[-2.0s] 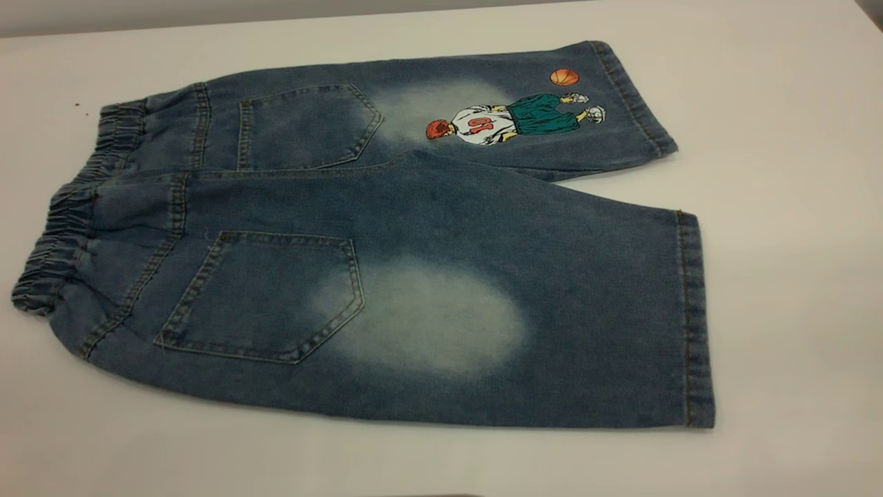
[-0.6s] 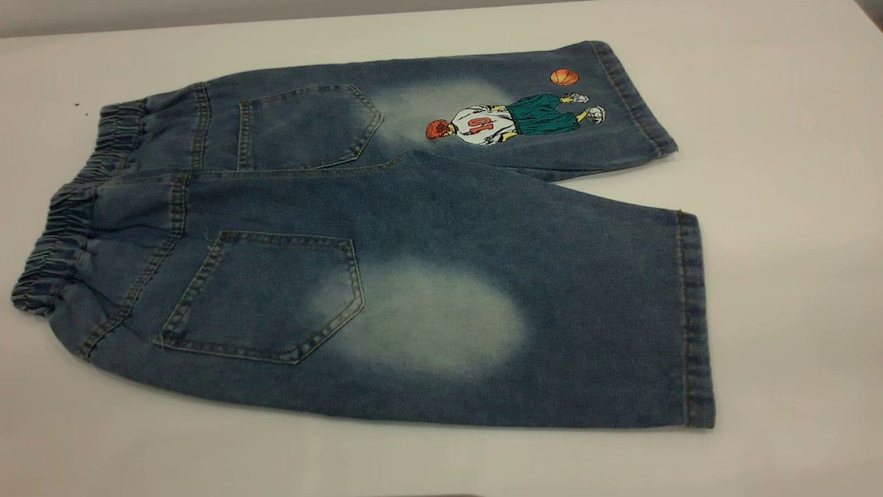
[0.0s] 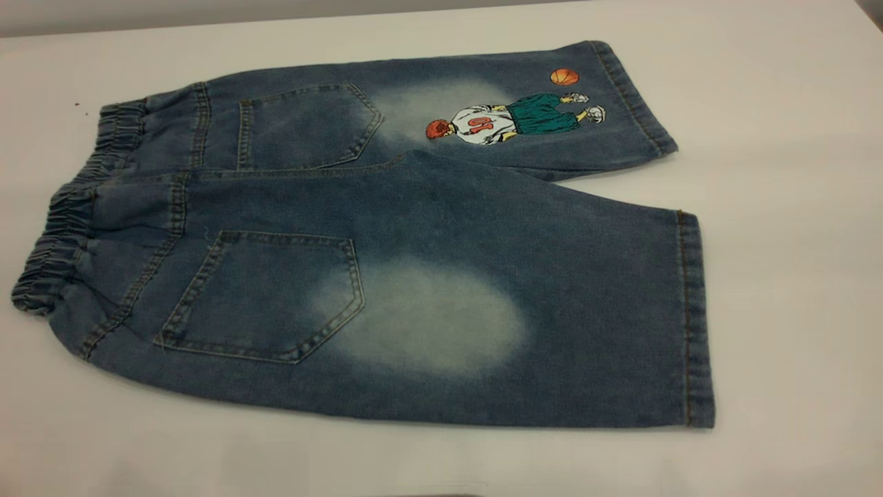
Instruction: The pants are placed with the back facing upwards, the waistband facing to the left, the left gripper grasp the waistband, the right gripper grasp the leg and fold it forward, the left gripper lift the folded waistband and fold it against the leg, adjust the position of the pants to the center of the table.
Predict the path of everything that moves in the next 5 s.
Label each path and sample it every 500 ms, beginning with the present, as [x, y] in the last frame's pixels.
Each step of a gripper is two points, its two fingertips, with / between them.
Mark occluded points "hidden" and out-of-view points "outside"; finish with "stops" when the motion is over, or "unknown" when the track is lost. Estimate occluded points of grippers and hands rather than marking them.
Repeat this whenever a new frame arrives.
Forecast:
blue denim pants: [375, 239] [375, 239] [375, 242] [375, 244] [374, 247] [370, 251] [366, 253] [353, 235] [341, 218] [378, 150] [388, 119]
robot's left gripper: outside outside outside/[62, 241] [43, 285]/[111, 287] [77, 267]/[86, 267] [69, 243]/[79, 243] [71, 243]/[81, 243] [71, 244]/[81, 244] [53, 243]/[63, 243] [76, 144]/[86, 140] [103, 142]/[109, 134]
robot's right gripper: outside outside [844, 51]/outside [843, 52]/outside [814, 196]/[873, 225] [683, 375]/[740, 401] [609, 452]/[662, 477] [556, 416]/[567, 422] [510, 283]/[513, 286] [532, 41]/[533, 44] [559, 25]/[560, 28]

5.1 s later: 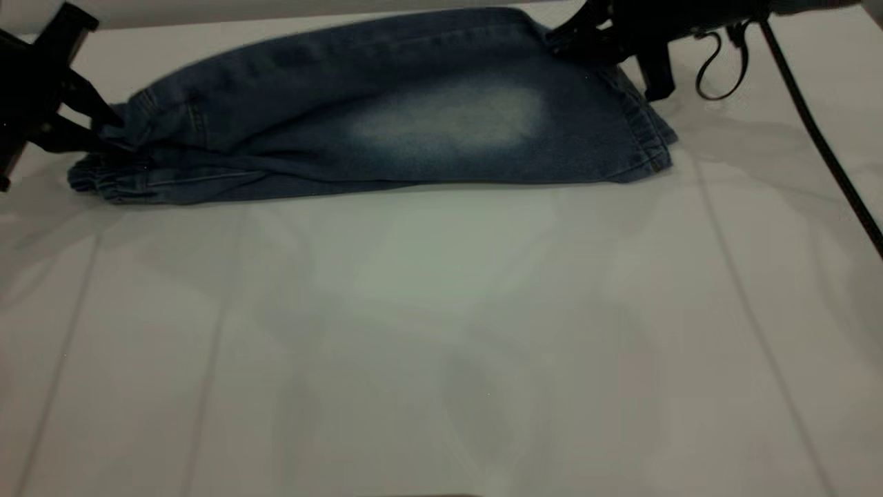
blue denim pants: [386, 116] [381, 116] [378, 116] [378, 116] [378, 116] [380, 116] [393, 113] [404, 108] [404, 104] [422, 107] [451, 114]
robot's left gripper: [113, 155]/[117, 147] [123, 114]/[139, 94] [113, 75]/[158, 43] [80, 101]/[130, 78] [75, 168]/[127, 138] [101, 161]/[145, 130] [134, 165]/[143, 157] [124, 43]/[130, 37] outside outside [441, 36]/[451, 33]
robot's right gripper: [557, 38]/[557, 41] [546, 36]/[554, 59] outside outside outside outside/[519, 5] outside/[496, 11] [343, 59]/[385, 89] [287, 91]/[329, 114] outside outside

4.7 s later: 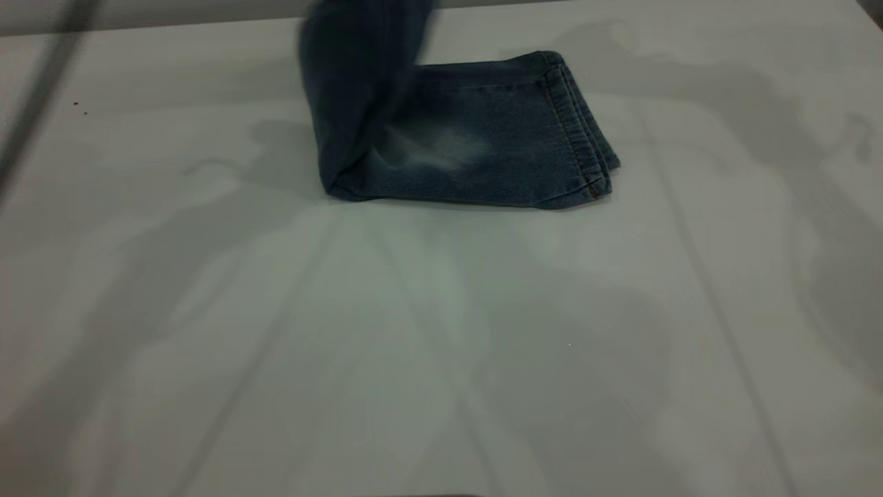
blue denim pants: [435, 110] [460, 116] [476, 126] [479, 128] [479, 128] [479, 129] [481, 129] [486, 133] [494, 139] stops
robot's left gripper: outside [439, 40]/[466, 34] outside outside outside outside outside outside outside outside outside
robot's right gripper: outside outside outside outside outside [477, 79]/[515, 77] [485, 139]/[523, 133] [498, 135]/[538, 130] [509, 66]/[552, 61] outside outside

